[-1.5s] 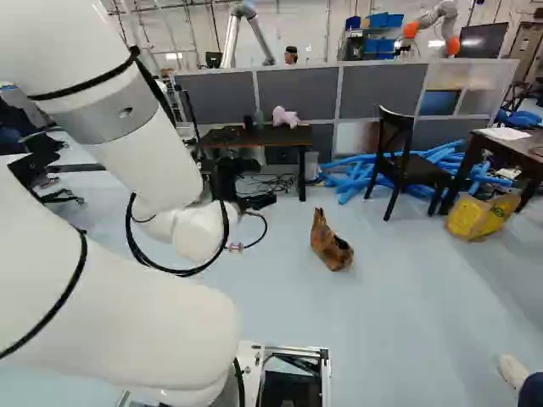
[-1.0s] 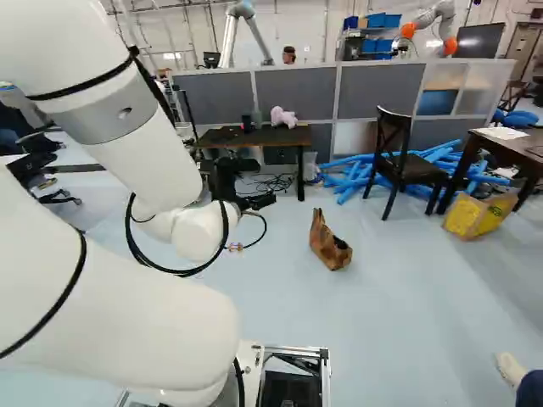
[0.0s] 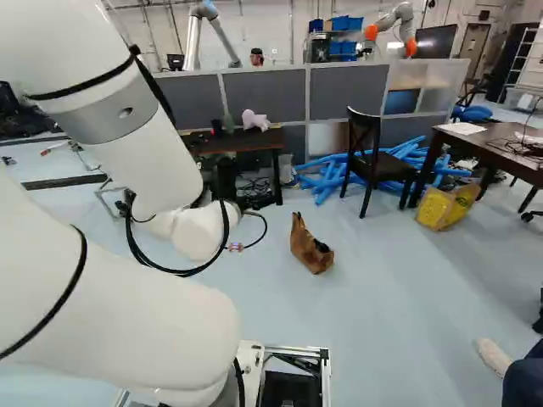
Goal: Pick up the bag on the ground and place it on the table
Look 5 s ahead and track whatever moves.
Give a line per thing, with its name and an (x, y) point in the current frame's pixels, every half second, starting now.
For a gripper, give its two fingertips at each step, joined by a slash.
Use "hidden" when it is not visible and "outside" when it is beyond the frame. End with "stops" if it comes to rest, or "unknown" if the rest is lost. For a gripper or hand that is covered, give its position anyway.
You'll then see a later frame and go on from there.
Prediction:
brown paper bag: (311, 247) (301, 258) (291, 269) (281, 281) (279, 291) (277, 298) stops
robot gripper: (227, 201)/(274, 200) (227, 201)/(274, 200) (227, 201)/(274, 200) (227, 201)/(274, 200) (227, 201)/(274, 200) (228, 201)/(274, 200) (229, 202)/(275, 201) (232, 205)/(276, 204) (234, 214)/(277, 215) (236, 227)/(277, 227) (239, 239)/(278, 239)

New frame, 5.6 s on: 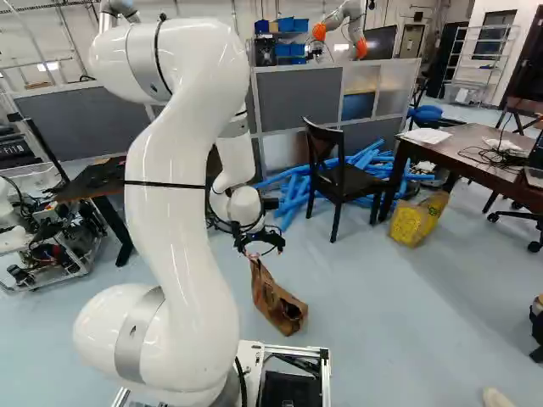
robot gripper: (243, 253)/(279, 252) (245, 258)/(279, 255) (246, 264)/(279, 258) (248, 271)/(278, 261) (250, 279)/(277, 263) (251, 285)/(278, 267) (252, 289)/(279, 271) (253, 293)/(279, 274) (254, 296)/(279, 278) (256, 299)/(279, 283) (261, 297)/(273, 289)

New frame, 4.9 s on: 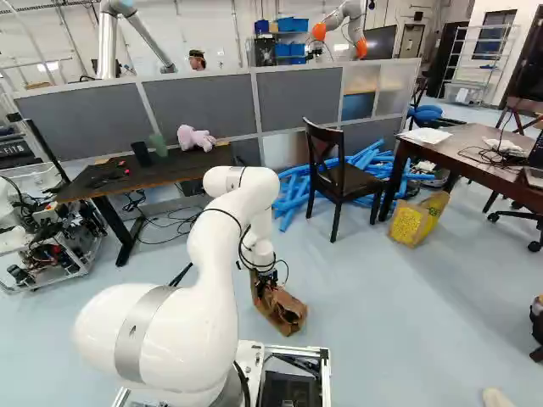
brown paper bag: (277, 304) (271, 305) (270, 305) (268, 305) (267, 304) (266, 303) (263, 302) (261, 302) (259, 300) (258, 299) (256, 297)
robot gripper: (260, 298)/(274, 288) (266, 296)/(269, 293) (265, 293)/(268, 291) (264, 289)/(267, 287) (264, 286)/(267, 284) (262, 283)/(266, 281) (259, 280)/(263, 278) (257, 277)/(261, 275) (254, 274)/(259, 272) (252, 270)/(256, 269) (250, 267)/(254, 266)

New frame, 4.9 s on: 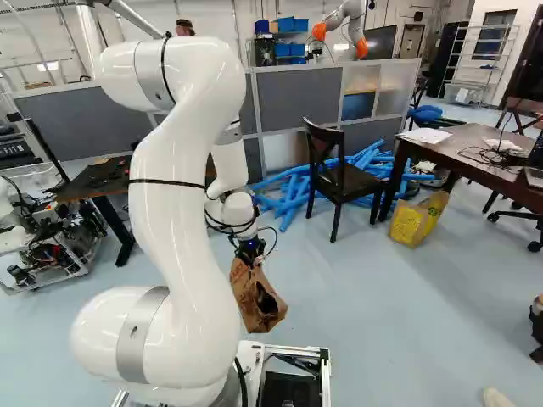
brown paper bag: (256, 298) (255, 294) (255, 293) (254, 292) (254, 291) (255, 280) (256, 270) (256, 261) (255, 254) (252, 244) (248, 237)
robot gripper: (250, 268)/(255, 267) (249, 264)/(253, 263) (248, 260)/(253, 259) (247, 257)/(253, 256) (247, 254)/(254, 254) (247, 244)/(255, 243) (248, 234)/(256, 233) (247, 224)/(256, 224) (243, 213)/(254, 214) (240, 203)/(251, 205) (235, 193)/(246, 196)

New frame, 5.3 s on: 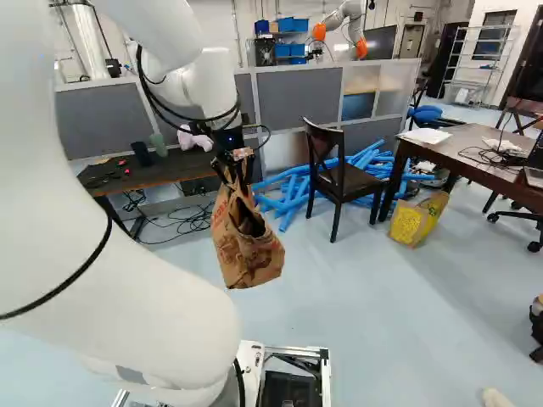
brown paper bag: (246, 232) (241, 222) (236, 213) (233, 202) (232, 193) stops
robot gripper: (232, 187)/(243, 190) (225, 174)/(239, 178) (218, 162)/(234, 165) (213, 149)/(231, 153) (210, 138)/(229, 143) stops

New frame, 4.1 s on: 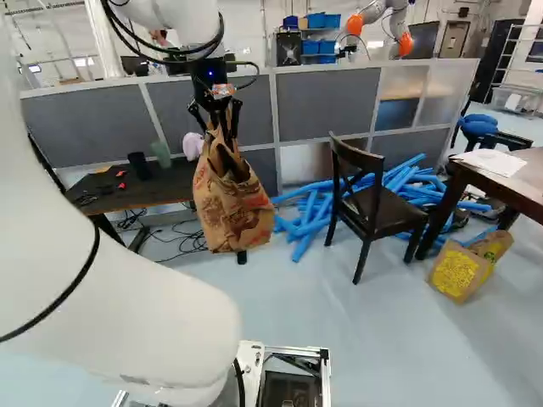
brown paper bag: (232, 192) (232, 192) (232, 192) (232, 192) (232, 192) (232, 192) (232, 192) (234, 192) (239, 186) (246, 184) (255, 185)
robot gripper: (210, 137)/(229, 142) (210, 137)/(229, 142) (210, 137)/(229, 142) (210, 137)/(229, 142) (210, 137)/(229, 142) (210, 137)/(229, 142) (211, 137)/(230, 142) (214, 135)/(232, 140) (221, 132)/(238, 136) (230, 131)/(245, 134) (240, 136)/(254, 138)

